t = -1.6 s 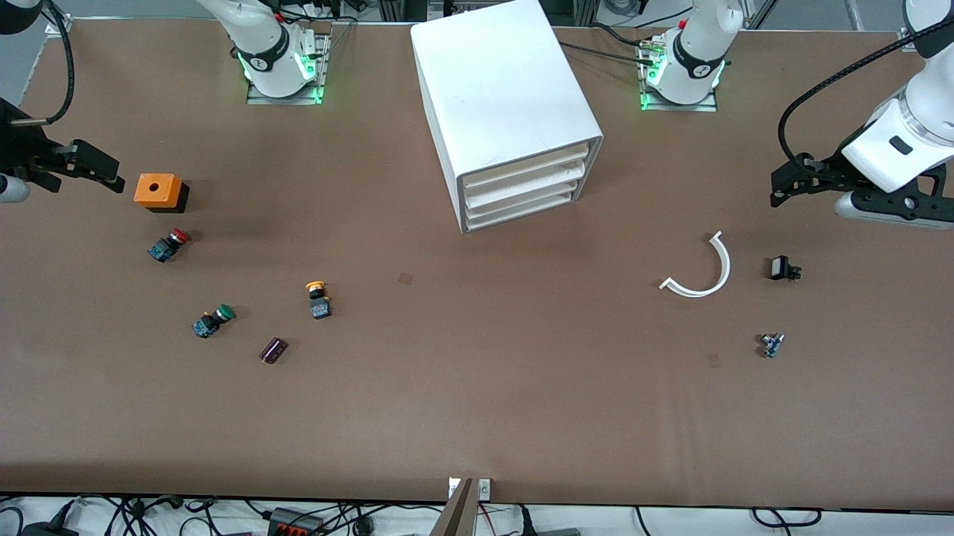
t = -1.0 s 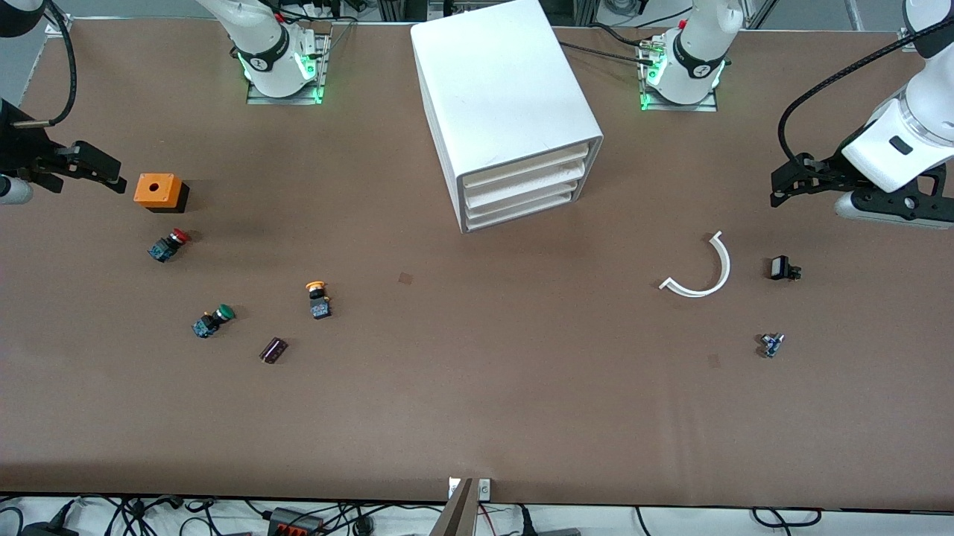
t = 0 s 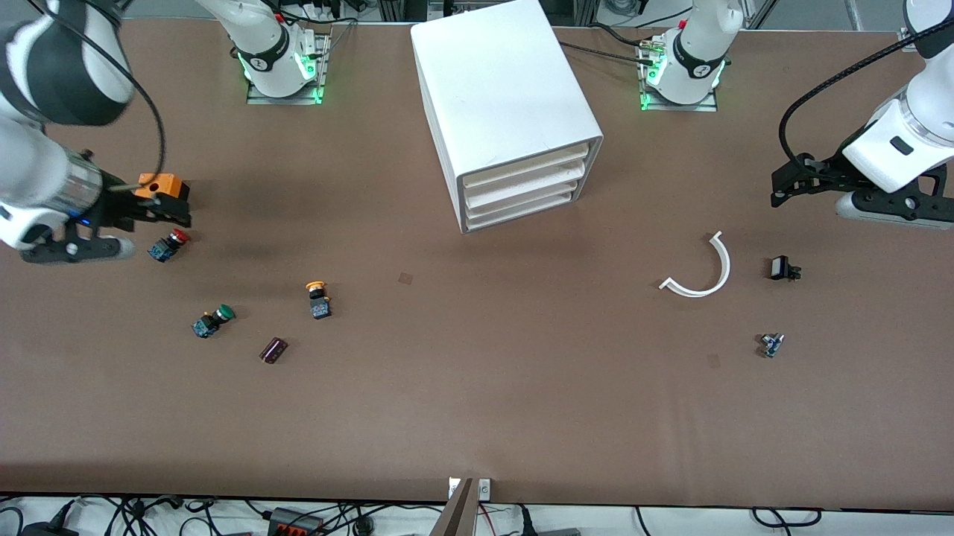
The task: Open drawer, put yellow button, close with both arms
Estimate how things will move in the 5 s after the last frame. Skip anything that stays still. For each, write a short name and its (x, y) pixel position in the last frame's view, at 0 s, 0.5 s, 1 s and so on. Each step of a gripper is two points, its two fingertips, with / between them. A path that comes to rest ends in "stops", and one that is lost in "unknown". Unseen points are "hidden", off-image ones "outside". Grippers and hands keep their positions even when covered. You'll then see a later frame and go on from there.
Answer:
white drawer: (523, 161) (523, 161) (523, 161) (523, 161) (523, 161) (523, 161) (523, 161) (523, 161) (523, 161) (525, 165) (534, 183)
robot's left gripper: (774, 202)/(833, 210) (774, 202)/(833, 209) (761, 167)/(818, 175) (694, 141)/(738, 158) (624, 175)/(646, 200) (585, 188)/(592, 211) (568, 171)/(570, 191) (557, 161)/(559, 178) (555, 160)/(555, 169) (555, 167)/(555, 171) (575, 205)/(575, 209)
robot's right gripper: (133, 226)/(185, 222) (194, 267)/(242, 259) (223, 288)/(269, 279) (254, 298)/(296, 289) (280, 314)/(319, 303) (296, 315)/(334, 303) (300, 306)/(337, 293) (303, 303)/(334, 292) (305, 302)/(330, 294) (310, 301)/(326, 295) (300, 313)/(317, 307)

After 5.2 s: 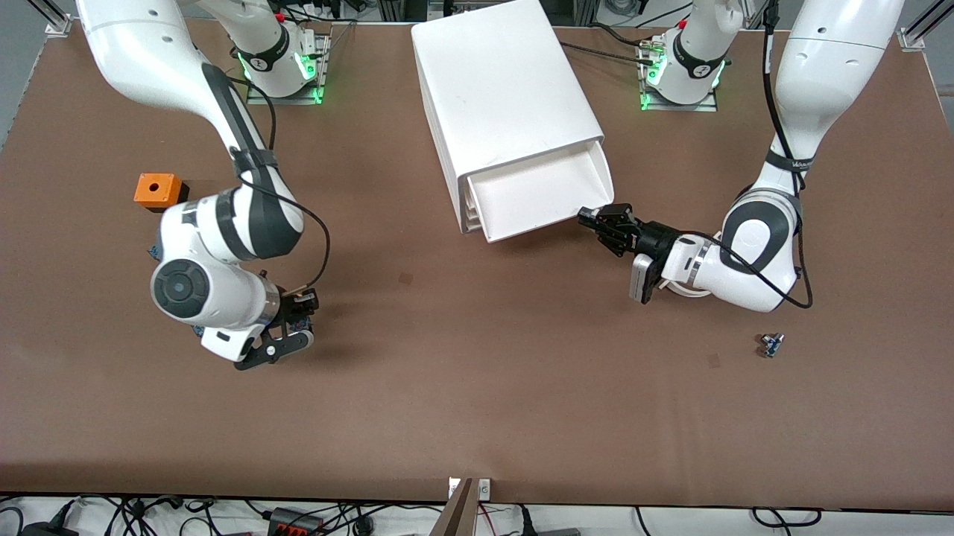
yellow push button: (298, 308) hidden hidden hidden hidden hidden hidden (531, 188) stops
robot's left gripper: (579, 212)/(579, 218) (607, 224)/(612, 248) (637, 234)/(654, 258) (688, 242)/(726, 262) (733, 263)/(785, 284) (735, 272)/(787, 292) (734, 273)/(787, 291) (703, 278)/(754, 284) (635, 286)/(683, 281) (568, 280)/(612, 268) (537, 250)/(578, 238)
robot's right gripper: (289, 317)/(308, 310) (342, 297)/(361, 286) (454, 224)/(473, 214) (504, 192)/(524, 184) (515, 194)/(534, 189) (520, 188)/(541, 182) (506, 195)/(552, 185) (459, 230)/(513, 224) (326, 290)/(382, 293) (179, 312)/(237, 314) (84, 311)/(139, 313)

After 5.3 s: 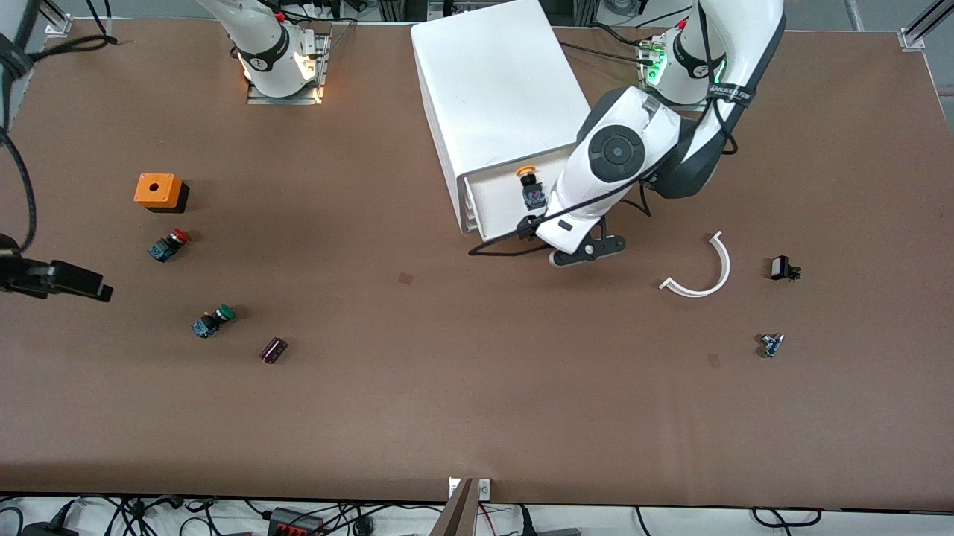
white drawer: (538, 191) (531, 177) (525, 164) stops
robot's left gripper: (529, 234)/(570, 224) (515, 210)/(557, 203) (508, 191)/(550, 186) (514, 195)/(556, 189) (590, 246)/(637, 243) (697, 255)/(752, 262) (741, 233)/(801, 243) (775, 209)/(835, 219) (769, 200)/(828, 209) stops
robot's right gripper: (48, 289)/(106, 293) (7, 238)/(70, 241) (15, 226)/(78, 228) (40, 189)/(100, 192) (47, 176)/(107, 179) (48, 175)/(107, 177) (48, 174)/(108, 177) (47, 183)/(106, 185) (52, 190)/(111, 192) (59, 195)/(117, 198) (58, 195)/(116, 198)

